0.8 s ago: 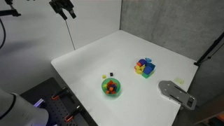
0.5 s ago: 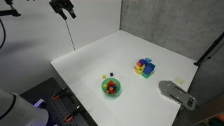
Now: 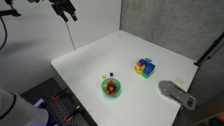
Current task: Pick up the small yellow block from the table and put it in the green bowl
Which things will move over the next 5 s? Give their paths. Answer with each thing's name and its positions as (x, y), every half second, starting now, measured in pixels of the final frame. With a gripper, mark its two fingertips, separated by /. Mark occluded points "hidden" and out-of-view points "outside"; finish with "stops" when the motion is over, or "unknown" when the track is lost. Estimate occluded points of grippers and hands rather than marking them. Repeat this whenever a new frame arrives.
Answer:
gripper: (76, 21)/(68, 22) (82, 30)/(74, 29) (85, 43)/(77, 40) (87, 55)/(80, 50) (91, 64)/(86, 58) (94, 71)/(89, 65) (98, 73)/(93, 67) (101, 74)/(96, 69) (104, 77)/(100, 71) (105, 78)/(102, 72) (104, 79)/(102, 73)

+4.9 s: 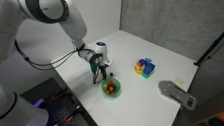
small yellow block: hidden hidden hidden hidden hidden (105, 69) (106, 69) (106, 74) (106, 82) (104, 86) (104, 86)
gripper: (104, 79)/(102, 73) (105, 79)/(103, 72) (104, 80)/(104, 73) (104, 79)/(105, 75) (105, 76)/(105, 74) (105, 70)/(105, 68) (106, 69)/(106, 67) (108, 76)/(107, 74) (108, 81)/(107, 76) (106, 71)/(103, 63) (99, 58)/(93, 52)

